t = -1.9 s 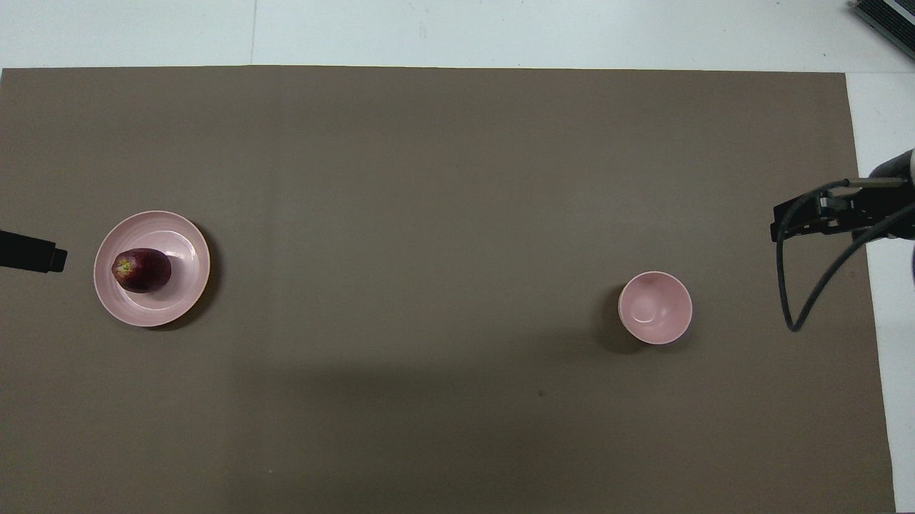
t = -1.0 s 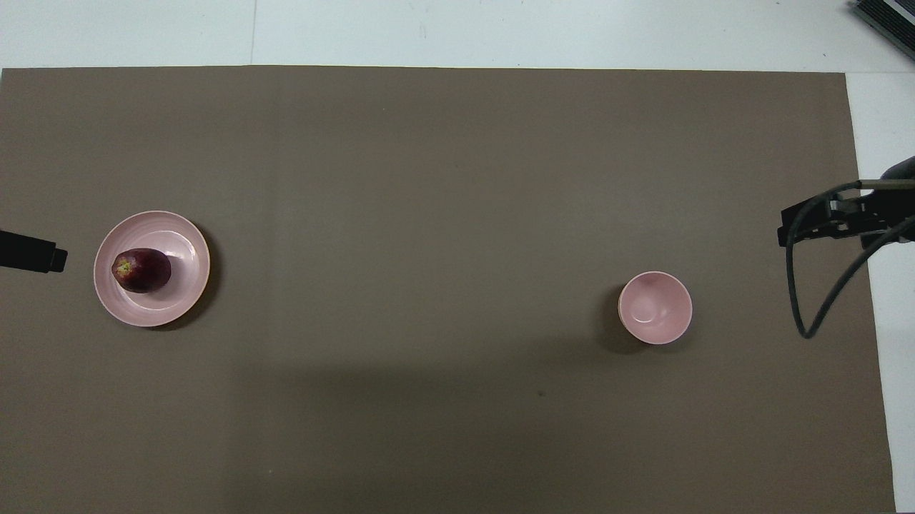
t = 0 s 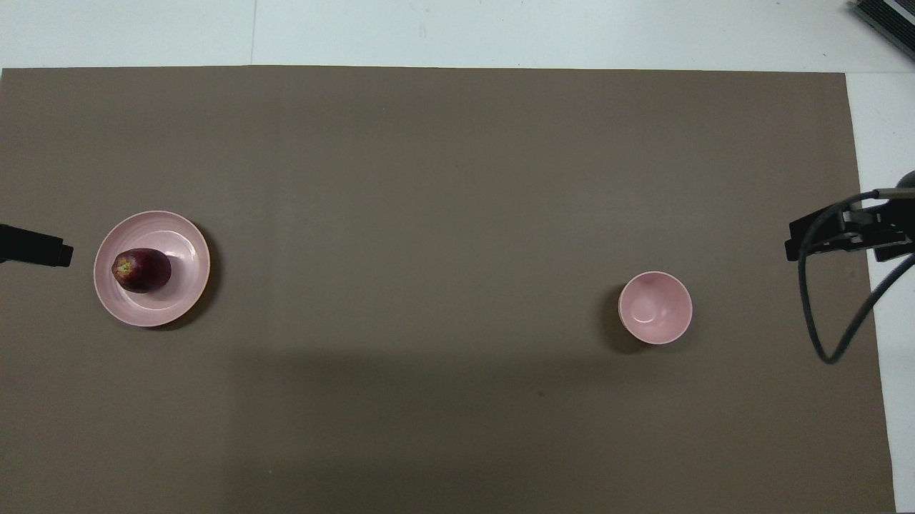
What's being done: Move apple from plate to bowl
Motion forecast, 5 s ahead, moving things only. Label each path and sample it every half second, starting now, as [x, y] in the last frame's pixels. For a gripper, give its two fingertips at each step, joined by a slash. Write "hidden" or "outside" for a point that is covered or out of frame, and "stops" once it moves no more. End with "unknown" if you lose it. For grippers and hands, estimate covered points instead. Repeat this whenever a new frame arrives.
dark red apple: [142, 270] [142, 270] [142, 270] [141, 270] [138, 269] [138, 266] [223, 253] [321, 244] [380, 259] [395, 268] [396, 266]
robot's left gripper: [58, 254]/outside [90, 258]/[19, 251] [118, 268]/[57, 263] [148, 262]/[93, 259] [149, 263]/[109, 261] [151, 259]/[116, 256] [227, 242]/[197, 242] [332, 232]/[308, 237] [393, 248]/[368, 251] [405, 258]/[379, 260] [402, 254]/[377, 257]
robot's right gripper: [878, 251]/[794, 250] [864, 249]/[782, 249] [802, 259]/[726, 256] [732, 275]/[667, 263] [660, 286]/[604, 263] [596, 303]/[548, 267] [525, 313]/[486, 264] [462, 308]/[435, 250] [425, 295]/[411, 233] [409, 295]/[398, 233] [403, 290]/[394, 242]

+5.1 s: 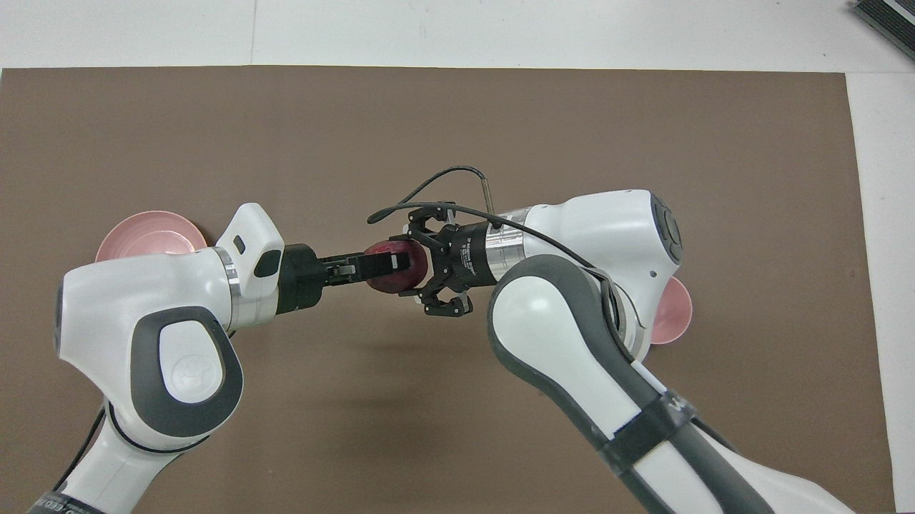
dark red apple: [396, 266] [402, 263] [450, 242] [473, 234] [526, 238] [600, 241] [662, 271] [658, 299] [650, 308] stops
robot's left gripper: [402, 254]/[377, 257] [398, 246]/[361, 253] [344, 239]/[294, 229] [288, 238]/[230, 231] [209, 234]/[137, 231] [96, 252]/[7, 250] [75, 262]/outside [51, 263]/outside stops
robot's right gripper: [403, 290]/[394, 242] [410, 286]/[402, 241] [462, 263]/[446, 219] [514, 248]/[485, 212] [574, 237]/[533, 219] [649, 226]/[605, 228] [684, 261]/[644, 268] [675, 299]/[637, 305] [677, 291]/[629, 300] [718, 254]/[659, 262] [791, 244]/[722, 248]

